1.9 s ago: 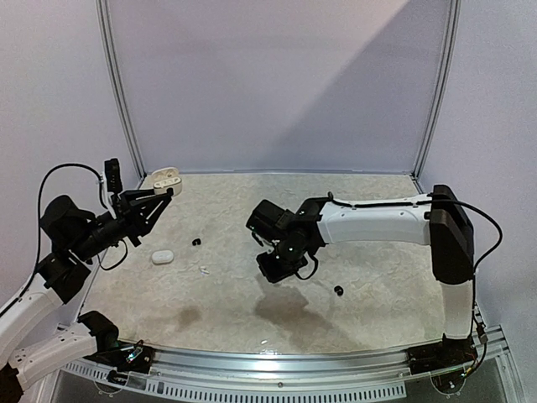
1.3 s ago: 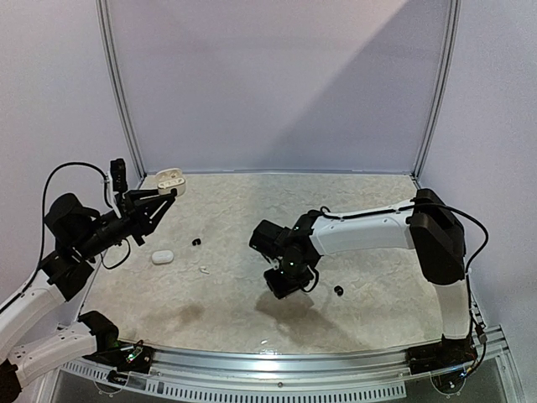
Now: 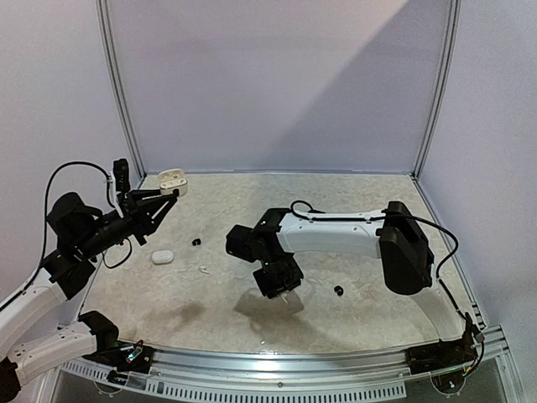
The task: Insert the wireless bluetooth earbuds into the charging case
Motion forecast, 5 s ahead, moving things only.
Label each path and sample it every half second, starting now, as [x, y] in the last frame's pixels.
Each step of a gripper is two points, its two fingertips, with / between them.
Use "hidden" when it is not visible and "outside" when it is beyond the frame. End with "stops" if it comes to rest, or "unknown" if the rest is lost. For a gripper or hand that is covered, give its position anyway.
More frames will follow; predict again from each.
cream charging case: [173, 183] [173, 183] [173, 183] [172, 185] [171, 185] [176, 184] [178, 177] [185, 178] [192, 180] [195, 182] [196, 183]
white earbud: [284, 298] [287, 297] [288, 297] [290, 296] hidden hidden hidden hidden [192, 170] [197, 176] [198, 181]
robot's left gripper: [171, 192]/[174, 196] [171, 192]/[174, 196] [172, 192]/[175, 196] [170, 193]/[173, 197] [168, 192]/[171, 197] [176, 195]/[179, 200] [176, 176]/[176, 184] [189, 172]/[188, 181] [193, 183]/[190, 192] [195, 187]/[193, 196] [196, 188]/[194, 198]
robot's right gripper: [277, 294]/[289, 288] [282, 295]/[288, 292] [283, 298]/[292, 294] [284, 297]/[290, 295] [278, 279]/[283, 278] [234, 188]/[239, 187] [189, 112]/[191, 109] [188, 140]/[190, 136] [192, 165]/[193, 160] [198, 182]/[199, 177] [203, 185]/[204, 179]

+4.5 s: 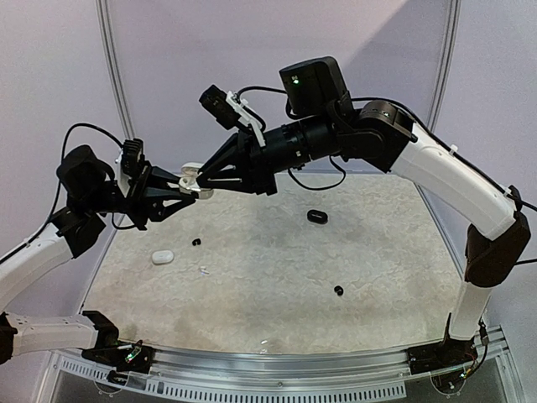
white earbud: [197, 177] [198, 181] [198, 184] [196, 187] [195, 189] [195, 186] [195, 182] [196, 178] [195, 175] stops
robot's right gripper: [199, 183]/[200, 178] [203, 185]/[204, 179] [204, 189]/[206, 183] [204, 191]/[206, 185] [201, 189]/[204, 182] [200, 188]/[205, 178] [201, 183]/[205, 174] [200, 179]/[207, 168] [200, 175]/[208, 163] [200, 174]/[209, 160] [197, 174]/[208, 159]

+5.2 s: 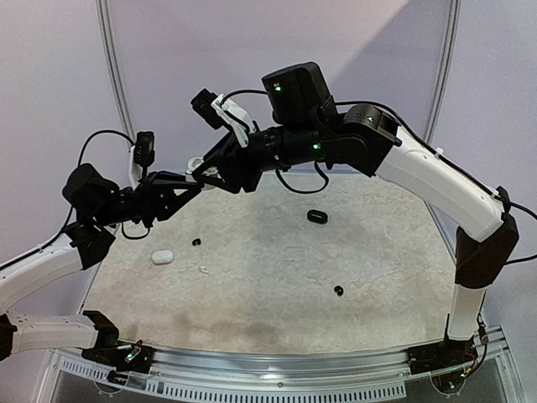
robot's left gripper: [201, 183]/[199, 187] [201, 184]/[199, 188] [202, 185]/[200, 190] [202, 186]/[200, 191] [198, 181]/[196, 187] [195, 181]/[193, 189] [194, 186]/[192, 195] [192, 185]/[191, 194] [192, 176]/[191, 184] stops
robot's right gripper: [196, 175]/[207, 160] [192, 174]/[202, 159] [192, 171]/[198, 163] [193, 171]/[197, 166] [194, 162]/[197, 157] [192, 159]/[195, 154] [192, 166]/[194, 160] [186, 160]/[188, 154] [184, 158]/[187, 152] stops

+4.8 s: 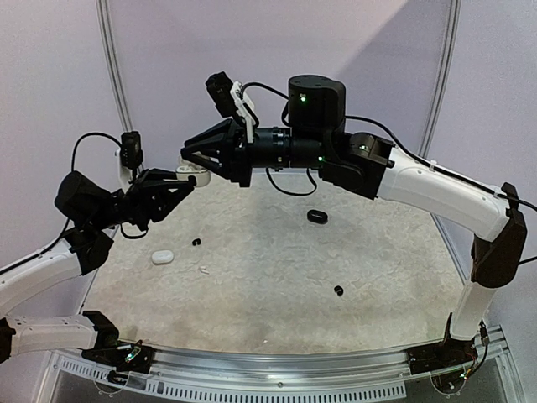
cream charging case: [193, 171] [196, 170] [196, 167] [197, 170] [197, 173] [197, 174] [197, 173] [191, 165] [158, 154] [145, 162] [146, 164]
white earbud: [185, 168] [187, 166] [188, 164] [188, 167] [189, 171] [188, 172] hidden [181, 162] [153, 154] [141, 162] [142, 164]
robot's left gripper: [193, 178]/[191, 183] [196, 176]/[194, 181] [196, 174]/[195, 179] [198, 178]/[196, 183] [197, 180]/[196, 186] [197, 181]/[196, 188] [197, 180]/[195, 187] [197, 178]/[197, 183] [156, 162]/[159, 163] [145, 172]/[150, 173] [146, 173]/[150, 174]
robot's right gripper: [183, 155]/[186, 149] [188, 153]/[191, 147] [186, 151]/[189, 145] [186, 159]/[190, 153] [192, 159]/[195, 154] [192, 165]/[194, 159] [190, 172]/[195, 160] [187, 128]/[197, 114] [218, 147]/[242, 144] [203, 250]/[221, 241] [195, 266]/[207, 257]

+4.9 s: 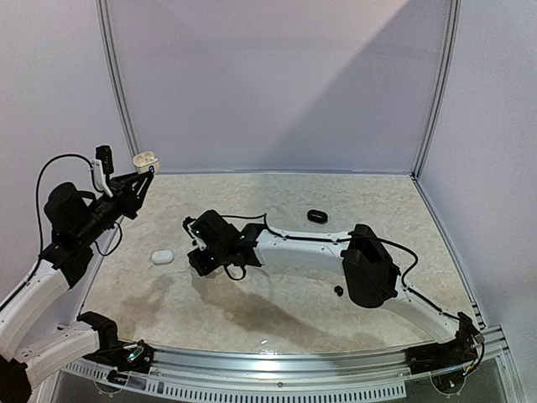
cream charging case: [146, 164] [146, 164] [148, 165] [152, 168] [159, 171] [175, 181] stops
white earbud: [142, 164] [142, 164] [144, 165] [147, 168] [154, 171] [169, 181] stops
robot's left gripper: [146, 173]/[150, 174] [146, 173]/[150, 174] [147, 174]/[151, 174] [151, 177]/[156, 178] [158, 179]/[162, 181] [173, 190]/[176, 193] stops
robot's right gripper: [192, 262]/[206, 253] [199, 271]/[206, 265] [202, 269]/[206, 266] [222, 256]/[226, 254] [290, 271]/[295, 270] [303, 287]/[316, 286] [289, 265]/[310, 262] [293, 284]/[315, 273] [300, 291]/[311, 286] [303, 290]/[310, 287] [300, 279]/[305, 277]

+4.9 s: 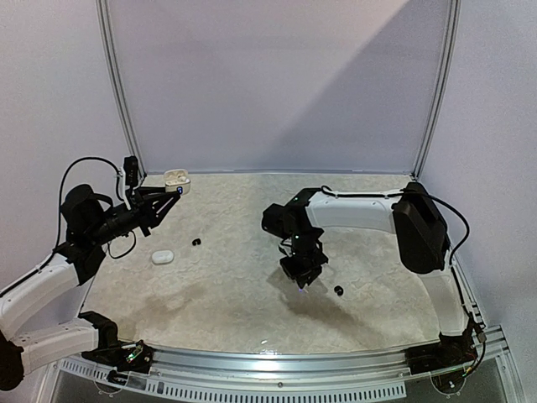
cream charging case: [177, 183] [185, 175] [187, 171] [187, 170] [187, 170] [187, 170] [187, 170] [188, 172] [192, 175] [200, 189] [200, 207]
white earbud: [171, 183] [179, 176] [180, 172] [180, 171] [180, 172] [180, 172] [180, 173] hidden hidden [193, 190] hidden
white earbud: [303, 289] hidden hidden hidden hidden hidden hidden hidden hidden [206, 189] hidden
robot's left gripper: [175, 190]/[178, 194] [182, 182]/[185, 187] [187, 176]/[190, 182] [187, 173]/[190, 180] [186, 172]/[190, 179] [186, 172]/[190, 179] [187, 173]/[190, 180] [188, 176]/[192, 182] [191, 179]/[193, 185] [196, 198]/[200, 206] [196, 206]/[199, 214]
robot's right gripper: [302, 285]/[307, 283] [260, 187]/[266, 186] [182, 142]/[188, 139] [172, 154]/[178, 150] [175, 152]/[182, 149] [176, 161]/[181, 157] [178, 163]/[184, 159] [174, 172]/[189, 162] [179, 170]/[196, 159] [168, 158]/[186, 145] [192, 198]/[209, 191]

